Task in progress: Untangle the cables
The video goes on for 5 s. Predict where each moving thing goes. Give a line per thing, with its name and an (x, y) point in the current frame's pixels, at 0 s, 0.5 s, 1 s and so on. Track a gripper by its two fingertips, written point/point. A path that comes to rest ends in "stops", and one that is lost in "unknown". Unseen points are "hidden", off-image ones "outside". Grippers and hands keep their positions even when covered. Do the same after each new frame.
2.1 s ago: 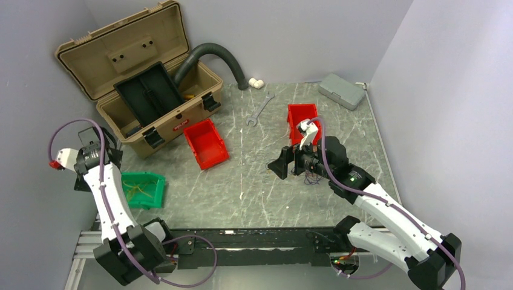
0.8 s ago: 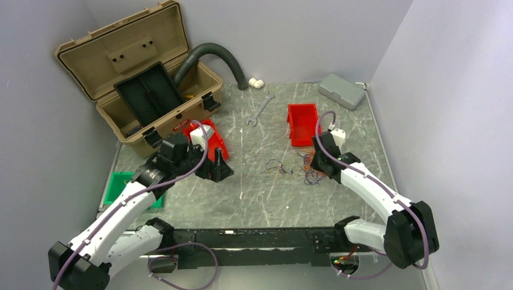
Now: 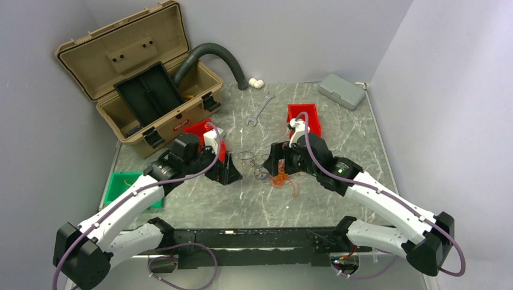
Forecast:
tangled bundle of orange and purple cables: (270, 172) (275, 172) (275, 172) (275, 172) (274, 171) (272, 171) (271, 171) (270, 170) (272, 166) (280, 163) (278, 171)
thin orange cable: (281, 178) (280, 176) (279, 175) (279, 175) (279, 174) (278, 174) (277, 173) (277, 168) (280, 157) (291, 145) (289, 158)
thin yellow cable: (280, 178) (279, 176) (278, 175) (278, 175) (278, 174) (277, 174) (277, 174) (276, 170) (279, 162) (289, 152) (288, 162)
robot's left gripper: (227, 168)/(242, 176) (243, 174)/(258, 184) (256, 167)/(271, 174) (265, 172)/(265, 172) (259, 167)/(259, 167) (258, 168)/(258, 168) (256, 165)/(256, 165) (254, 163)/(254, 163) (254, 167)/(254, 167) (262, 180)/(262, 180) (253, 165)/(267, 172)
robot's right gripper: (265, 164)/(285, 159) (289, 172)/(308, 174) (278, 171)/(293, 171) (286, 173)/(287, 173) (290, 171)/(307, 172) (278, 184)/(296, 183) (286, 180)/(286, 180) (285, 159)/(285, 159) (294, 127)/(295, 127) (306, 103)/(306, 103) (298, 138)/(298, 138)

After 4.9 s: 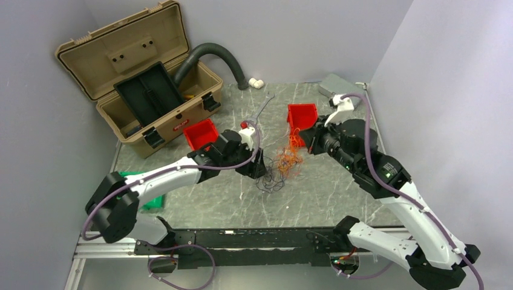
tangled bundle of orange and purple cables: (278, 170) (278, 175) (277, 178) (277, 180) (277, 181) (276, 181) (272, 178) (266, 178) (287, 172) (300, 171) (298, 172)
thin orange cable: (290, 155) (286, 168) (282, 177) (281, 178) (281, 179) (281, 180) (273, 173) (264, 162) (264, 149) (252, 150) (253, 162)
thin yellow cable: (289, 160) (285, 170) (282, 177) (281, 178) (281, 179) (281, 180) (275, 176) (270, 176) (295, 171) (309, 170) (301, 168)
robot's left gripper: (254, 166)/(267, 173) (245, 157)/(258, 167) (251, 151)/(260, 164) (260, 153)/(266, 162) (267, 158)/(270, 164) (271, 165)/(271, 165) (265, 161)/(265, 161) (254, 140)/(254, 140) (200, 119)/(200, 119) (165, 126)/(165, 126) (170, 126)/(170, 126)
robot's right gripper: (300, 132)/(300, 132) (288, 153)/(288, 153) (271, 165)/(271, 165) (269, 166)/(269, 166) (270, 165)/(270, 165) (271, 162)/(272, 162) (265, 180)/(279, 167) (267, 173)/(270, 172) (306, 166)/(307, 166) (337, 170)/(338, 170) (320, 159)/(342, 168)

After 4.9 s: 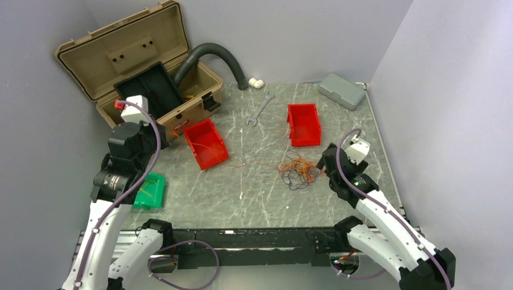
tangled bundle of orange and purple cables: (298, 172) (298, 175) (298, 175) (298, 173) (298, 172) (297, 171) (289, 171) (282, 171) (281, 172) (286, 168) (302, 167)
thin orange cable: (253, 162) (248, 162) (255, 170) (252, 173) (250, 174) (250, 175) (244, 171) (237, 168) (236, 169) (236, 164) (234, 162)
thin yellow cable: (301, 168) (301, 171) (301, 172) (302, 172) (302, 171) (301, 171) (292, 172) (285, 173) (285, 175) (291, 164) (309, 165)
robot's left gripper: (165, 126)/(165, 126) (197, 129)/(197, 129) (221, 151)/(225, 153) (240, 152)/(255, 163) (262, 155)/(272, 167) (272, 164)/(273, 166) (253, 153)/(253, 153) (227, 158)/(227, 158) (228, 152)/(228, 152) (220, 149)/(220, 149) (197, 148)/(197, 148)
robot's right gripper: (326, 160)/(347, 171) (282, 167)/(302, 162) (291, 159)/(313, 160) (303, 163)/(303, 163) (301, 163)/(301, 163) (300, 161)/(300, 161) (320, 158)/(320, 158) (318, 154)/(340, 162) (275, 179)/(294, 174) (298, 179)/(302, 179) (335, 169)/(338, 172)

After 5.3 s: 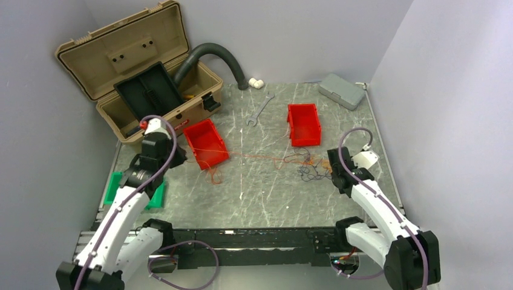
tangled bundle of orange and purple cables: (311, 167) (324, 165) stops
thin orange cable: (233, 161) (217, 170) (216, 175) (222, 177) (224, 177) (226, 176) (223, 174) (215, 165) (211, 154) stops
robot's left gripper: (184, 151)/(184, 151) (176, 159)/(176, 159) (183, 165)/(196, 160) (199, 184)/(220, 178) (212, 174)/(232, 167) (219, 168)/(224, 165) (221, 170)/(221, 170) (209, 146)/(209, 146) (202, 135)/(202, 135) (209, 148)/(209, 148) (198, 140)/(213, 138)
robot's right gripper: (343, 175)/(346, 177) (355, 175)/(356, 176) (319, 157)/(340, 167) (294, 157)/(313, 159) (284, 162)/(302, 161) (286, 162)/(304, 159) (288, 162)/(307, 159) (288, 163)/(307, 159) (289, 163)/(309, 160) (291, 163)/(311, 161) (298, 165)/(319, 166)

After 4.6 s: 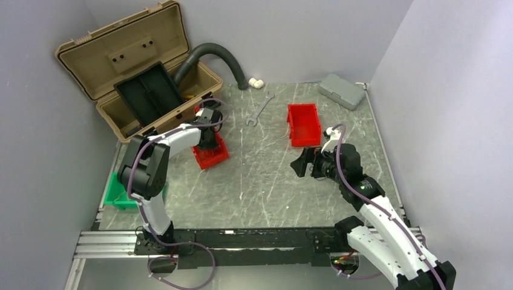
tangled bundle of orange and purple cables: (327, 167) (327, 167) (327, 169) (329, 173) (321, 177) (289, 181) (283, 181) stops
thin yellow cable: hidden hidden (332, 171) (334, 176) (326, 181) (292, 183) (286, 182) stops
robot's left gripper: (207, 148)/(211, 147) (195, 141)/(216, 138) (211, 161)/(233, 164) (218, 164)/(238, 172) (226, 165)/(244, 177) (234, 166)/(250, 180) (252, 159)/(266, 174) (268, 164)/(279, 176) (270, 166)/(282, 177) (268, 170)/(279, 180) (260, 163)/(273, 172)
robot's right gripper: (292, 163)/(312, 161) (301, 164)/(323, 167) (318, 154)/(341, 163) (323, 162)/(343, 173) (323, 174)/(323, 174) (277, 177)/(284, 178) (278, 167)/(296, 170) (288, 178)/(306, 180) (300, 179)/(313, 183) (297, 157)/(316, 164) (290, 156)/(304, 163)

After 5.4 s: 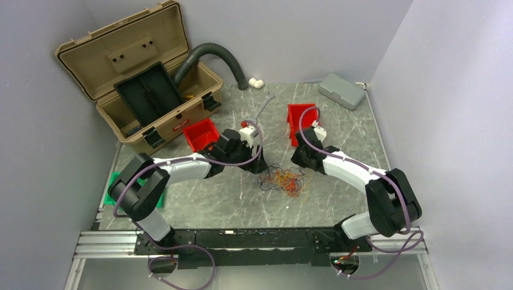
tangled bundle of orange and purple cables: (283, 180) (281, 179) (276, 177) (274, 178) (279, 177) (294, 171) (303, 168) (302, 173) (302, 178) (291, 175) (267, 162)
thin yellow cable: (287, 179) (283, 168) (280, 160) (278, 159) (291, 135) (305, 111) (309, 110) (312, 118) (316, 126) (324, 132) (338, 136)
robot's left gripper: (255, 161)/(268, 167) (255, 161)/(267, 168) (254, 156)/(266, 166) (262, 159)/(272, 168) (264, 167)/(276, 174) (260, 168)/(272, 176) (254, 159)/(265, 171) (260, 155)/(271, 168) (283, 153)/(294, 165) (289, 175)/(289, 175) (243, 159)/(243, 159)
robot's right gripper: (293, 159)/(295, 159) (287, 146)/(287, 146) (282, 130)/(282, 130) (281, 129)/(281, 129) (300, 102)/(300, 101) (326, 67)/(327, 67) (315, 89)/(315, 89) (322, 100)/(322, 100) (328, 104)/(328, 104) (341, 103)/(341, 103) (389, 116)/(389, 116)

